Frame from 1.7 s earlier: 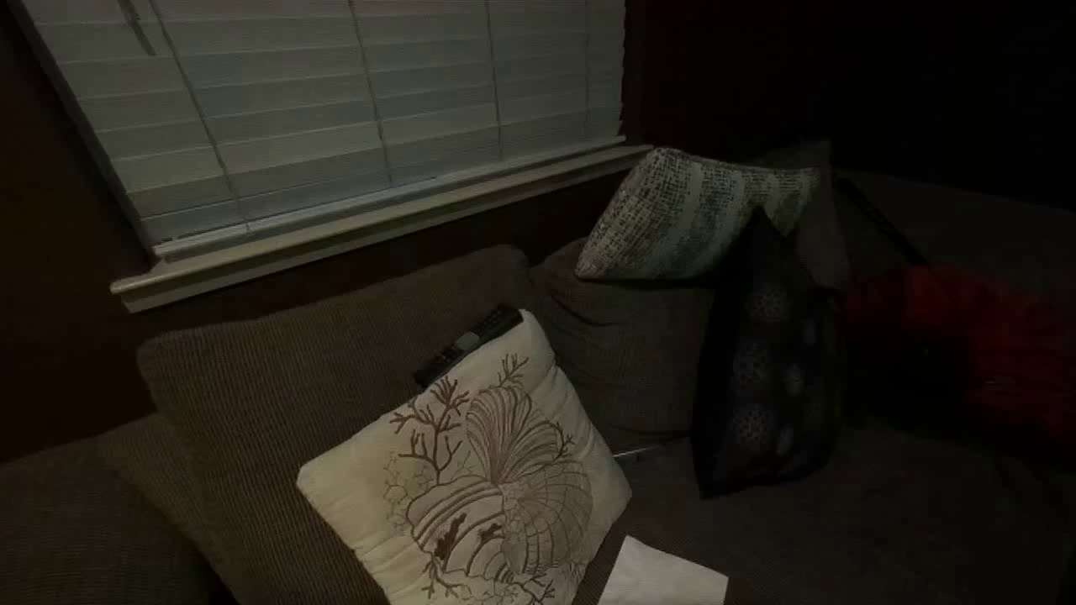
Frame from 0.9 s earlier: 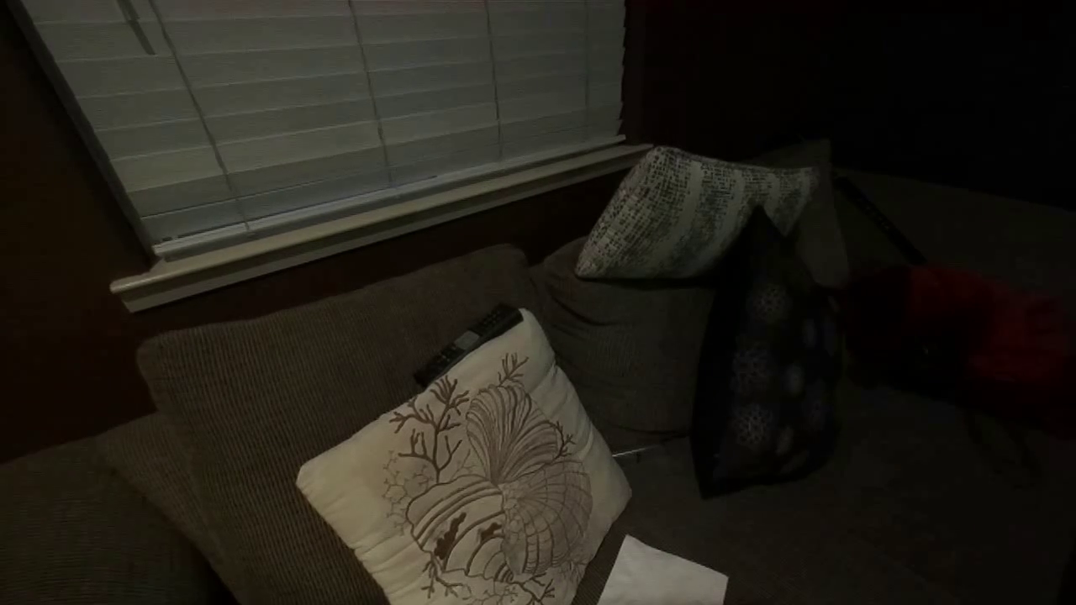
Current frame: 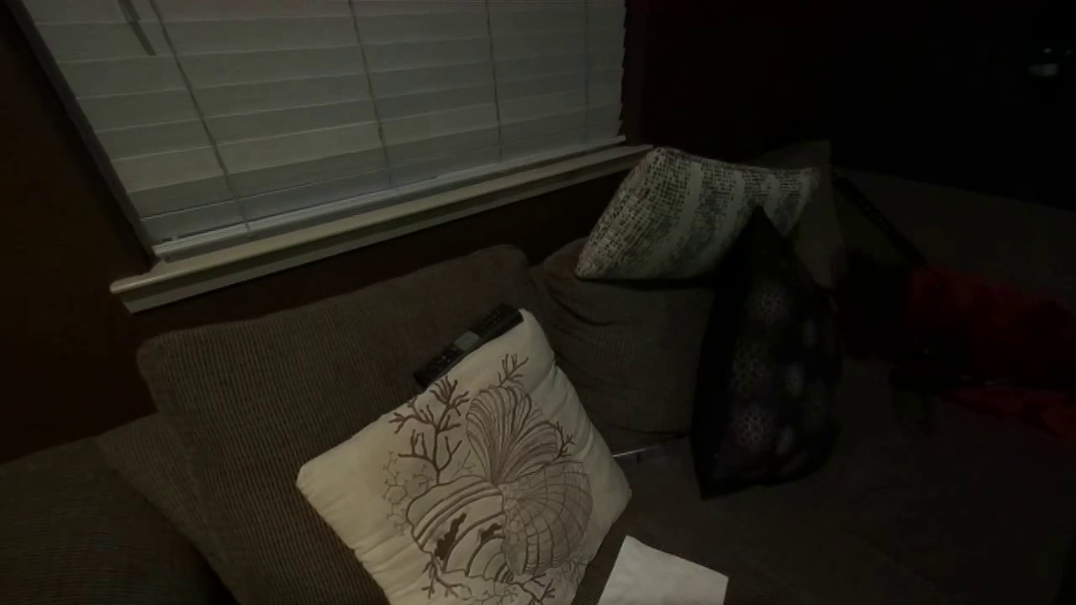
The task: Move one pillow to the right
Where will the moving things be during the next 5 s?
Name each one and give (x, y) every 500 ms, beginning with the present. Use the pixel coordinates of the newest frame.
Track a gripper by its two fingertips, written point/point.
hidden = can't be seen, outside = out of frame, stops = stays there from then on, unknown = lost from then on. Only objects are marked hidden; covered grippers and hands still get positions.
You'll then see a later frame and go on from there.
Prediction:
black robot gripper: (1015, 111)/(1069, 118) (935, 118)/(1003, 124) (863, 126)/(943, 131) (842, 136)/(928, 142) (836, 134)/(918, 146) (799, 152)/(880, 168) (745, 166)/(821, 202) (729, 172)/(792, 218) (729, 175)/(778, 219) (732, 178)/(764, 213) (734, 181)/(750, 207)

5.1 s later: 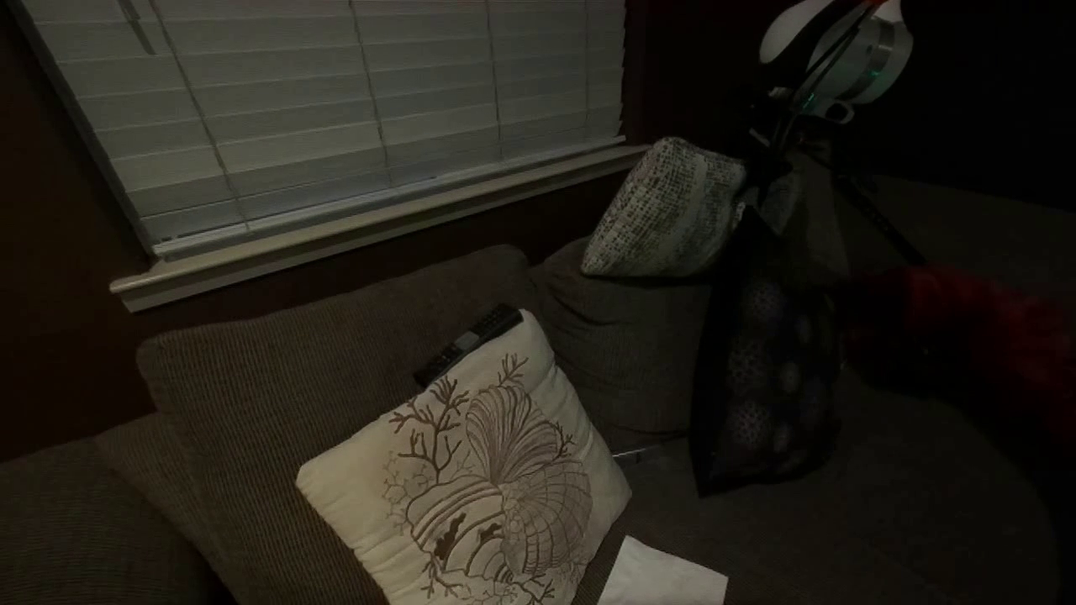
white pillow with dark speckled stripes: (688, 208) (786, 196) (883, 184) (959, 189) (944, 263) (966, 284) (1006, 278) (1040, 299) (1059, 364) (1057, 390) (1038, 388)
black robot gripper: (735, 181)/(746, 205) (836, 163)/(849, 184) (938, 144)/(951, 163) (1018, 144)/(1032, 160) (1011, 216)/(1029, 231) (1029, 250)/(1049, 262) outside outside outside outside (1048, 293)/(1064, 299)

